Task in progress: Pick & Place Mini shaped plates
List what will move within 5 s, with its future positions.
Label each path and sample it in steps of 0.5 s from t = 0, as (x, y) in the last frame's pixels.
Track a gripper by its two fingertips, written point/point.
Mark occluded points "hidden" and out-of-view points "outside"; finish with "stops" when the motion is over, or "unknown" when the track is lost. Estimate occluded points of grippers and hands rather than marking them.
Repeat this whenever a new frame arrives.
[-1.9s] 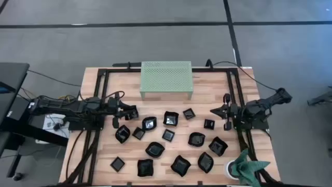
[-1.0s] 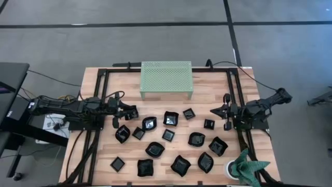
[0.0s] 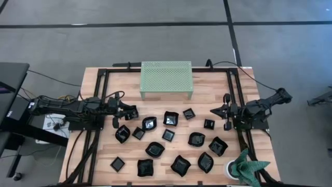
robot's left gripper: (134, 108)/(134, 111) (134, 108)/(134, 111) (134, 108)/(134, 111) (134, 108)/(134, 111) (134, 108)/(134, 111) (134, 108)/(134, 111) (133, 105)/(133, 108) (131, 102)/(130, 105) (148, 121)/(148, 125) (149, 138)/(149, 142) (139, 139)/(139, 142)
robot's right gripper: (210, 111)/(210, 111) (210, 111)/(210, 111) (210, 111)/(210, 111) (210, 111)/(210, 111) (210, 111)/(210, 111) (210, 111)/(210, 111) (210, 111)/(210, 111) (213, 106)/(213, 106) (216, 113)/(216, 112) (203, 123)/(203, 121) (202, 124)/(202, 122)

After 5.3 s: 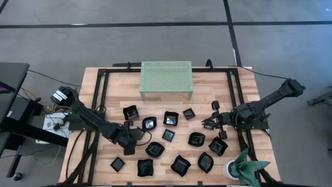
small black square plate: (139, 133) (139, 132) (139, 131) (150, 128) (162, 100) (152, 78) (148, 78) stops
robot's left gripper: (137, 136)/(137, 139) (138, 136)/(138, 139) (138, 134)/(138, 137) (153, 137)/(153, 137) (163, 98)/(163, 99) (154, 78)/(154, 78) (150, 83)/(150, 83) (149, 80)/(149, 83) (153, 106)/(154, 110) (161, 137)/(161, 140) (167, 142)/(167, 146)

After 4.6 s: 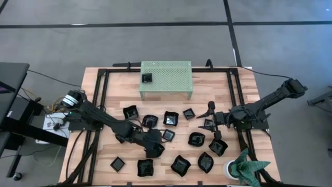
small black square plate: (168, 135) (168, 135) (169, 134) (169, 133) (169, 133) (170, 133) (167, 120) (164, 104) (153, 87) (147, 80) (147, 79)
robot's left gripper: (163, 137)/(163, 141) (168, 141)/(168, 144) (167, 140)/(167, 143) (168, 136)/(168, 139) (169, 134)/(169, 138) (168, 135)/(168, 138) (169, 137)/(169, 138) (165, 121)/(166, 121) (148, 86)/(148, 86) (146, 84)/(146, 84) (145, 81)/(145, 81)

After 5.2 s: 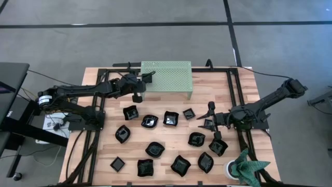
robot's left gripper: (146, 83)/(146, 83) (146, 80)/(146, 80) (145, 78)/(146, 80) (154, 90)/(155, 92) (156, 124)/(156, 126) (157, 129)/(157, 132) (154, 125)/(154, 130) (125, 149)/(126, 153) (121, 159)/(121, 162) (120, 160)/(120, 163) (119, 162)/(119, 164)
robot's right gripper: (198, 126)/(197, 119) (198, 126)/(197, 119) (198, 126)/(197, 119) (198, 126)/(197, 119) (198, 125)/(197, 118) (200, 130)/(198, 123) (201, 129)/(199, 123) (201, 132)/(199, 125) stops

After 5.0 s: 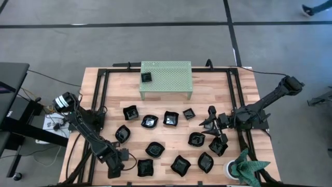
small black square plate: (118, 164) (126, 157) (129, 154) (131, 152) (131, 152) (131, 151) (131, 150) (132, 149) (132, 149) stops
robot's left gripper: (119, 162)/(119, 164) (127, 157)/(127, 157) (139, 141)/(139, 141) (132, 153)/(133, 155) (132, 160)/(132, 162) (129, 155)/(128, 158) (130, 153)/(130, 157) (131, 154)/(129, 157) (131, 154)/(130, 157) (130, 153)/(128, 156) (131, 152)/(131, 153)

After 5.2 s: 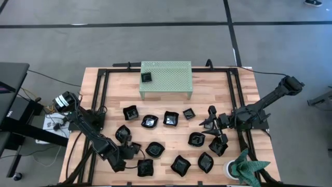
small black square plate: (134, 148) (147, 130) (149, 84) (146, 76) stops
robot's left gripper: (134, 152)/(133, 153) (150, 135)/(150, 135) (148, 84)/(148, 84) (147, 78)/(147, 78) (148, 79)/(148, 80) (147, 78)/(147, 78) (149, 77)/(149, 79) (151, 79)/(152, 81) (160, 107)/(160, 111) (158, 131)/(158, 135) (160, 134)/(160, 138)
robot's right gripper: (202, 132)/(199, 126) (202, 132)/(199, 126) (201, 132)/(199, 126) (201, 133)/(199, 126) (201, 133)/(199, 126) (201, 133)/(199, 126) (201, 133)/(199, 126) (201, 133)/(199, 126) (201, 133)/(199, 126) (201, 133)/(199, 127) (190, 133)/(190, 126)

